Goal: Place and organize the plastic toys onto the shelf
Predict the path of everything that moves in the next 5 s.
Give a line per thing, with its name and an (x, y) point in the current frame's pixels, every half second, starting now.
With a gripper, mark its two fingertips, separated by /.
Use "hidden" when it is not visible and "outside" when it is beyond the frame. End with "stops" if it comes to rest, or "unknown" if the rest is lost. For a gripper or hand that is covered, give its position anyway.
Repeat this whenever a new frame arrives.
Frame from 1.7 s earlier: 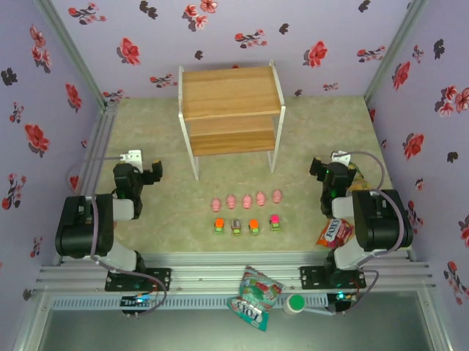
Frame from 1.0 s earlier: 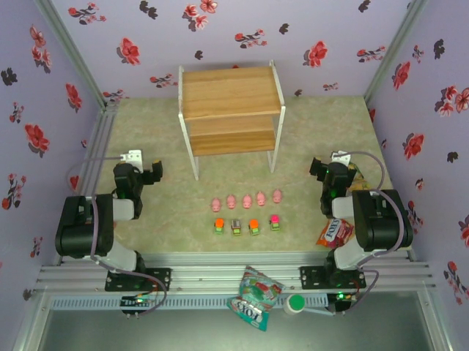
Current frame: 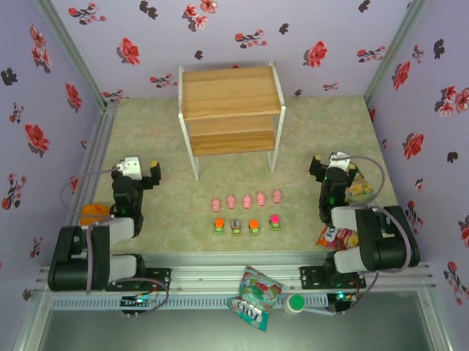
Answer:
robot's left gripper: (126, 163)/(152, 162) (140, 159)/(169, 160) (161, 170)/(189, 173) (164, 187)/(191, 190) (169, 193)/(196, 197) (171, 193)/(196, 197) (173, 193)/(199, 198) (173, 193)/(199, 198) (178, 194)/(204, 200) (185, 197)/(210, 203) (187, 197)/(211, 204)
robot's right gripper: (321, 157)/(346, 164) (340, 149)/(367, 163) (322, 169)/(350, 182) (282, 194)/(312, 197) (268, 221)/(293, 221) (276, 229)/(297, 231) (274, 233)/(293, 233) (270, 229)/(286, 228) (270, 229)/(284, 228) stops

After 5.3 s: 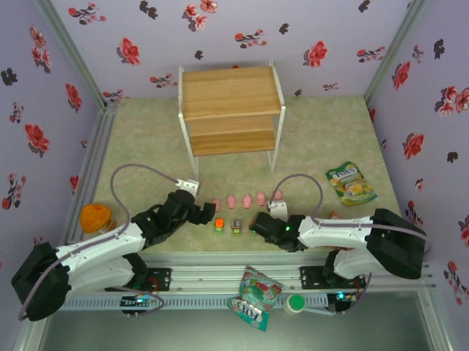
robot's right gripper: (270, 228)/(280, 227) (272, 226)/(279, 226) (273, 225)/(280, 225) (271, 213)/(278, 212) (269, 193)/(276, 193) (268, 170)/(274, 170) (262, 157)/(268, 157) (259, 149)/(266, 149) (258, 144)/(264, 144) stops

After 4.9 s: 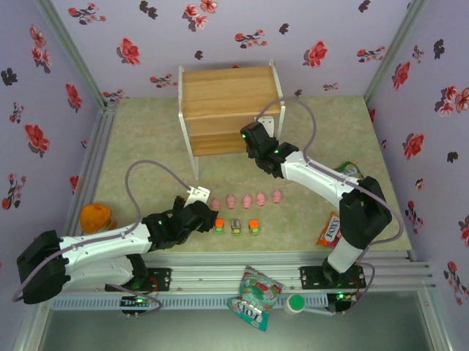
robot's right gripper: (259, 142)/(266, 142) (258, 141)/(266, 141) (256, 141)/(268, 141) (255, 141)/(266, 141) (254, 143)/(266, 143) (256, 162)/(267, 162) (254, 181)/(265, 180) (257, 198)/(266, 197) (253, 214)/(262, 213) (252, 224)/(262, 223) (250, 229)/(261, 228)

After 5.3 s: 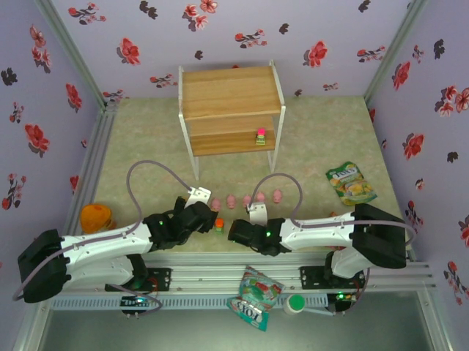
robot's right gripper: (249, 229)/(259, 228) (250, 231)/(260, 230) (250, 231)/(260, 230) (251, 231)/(259, 230) (253, 230)/(260, 230) (252, 220)/(258, 219) (251, 203)/(257, 202) (251, 184)/(258, 184) (255, 162)/(262, 162) (251, 150)/(258, 150) (248, 146)/(254, 146)

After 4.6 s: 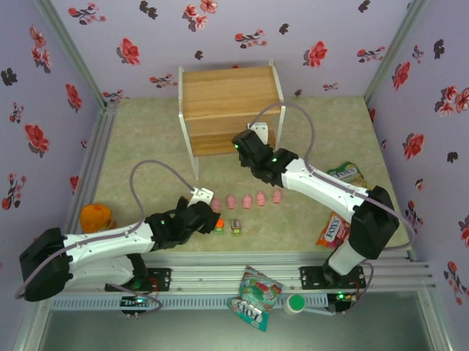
robot's right gripper: (251, 149)/(257, 149) (246, 145)/(253, 145) (245, 144)/(252, 144) (245, 143)/(252, 143) (244, 142)/(252, 143) (244, 143)/(252, 143) (244, 143)/(252, 143) (243, 143)/(253, 143) (243, 144)/(254, 144) (244, 151)/(255, 151) (253, 169)/(264, 168)

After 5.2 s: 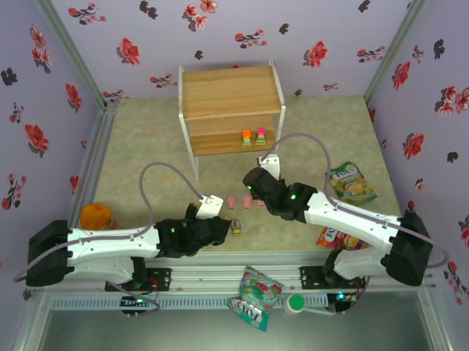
robot's left gripper: (202, 207)/(225, 217) (199, 220)/(222, 226) (201, 223)/(224, 228) (205, 225)/(226, 229) (206, 228)/(225, 230) (208, 230)/(225, 232) (212, 230)/(225, 231) (214, 230)/(223, 231) (214, 228)/(222, 229) (219, 212)/(227, 213) (228, 185)/(236, 186)
robot's right gripper: (257, 179)/(268, 178) (264, 193)/(275, 192) (267, 196)/(278, 196) (268, 198)/(279, 197) (269, 199)/(279, 199) (269, 199)/(279, 199) (268, 199)/(278, 199) (268, 199)/(278, 199) (268, 199)/(278, 199) (270, 197)/(280, 197) (274, 201)/(284, 201)

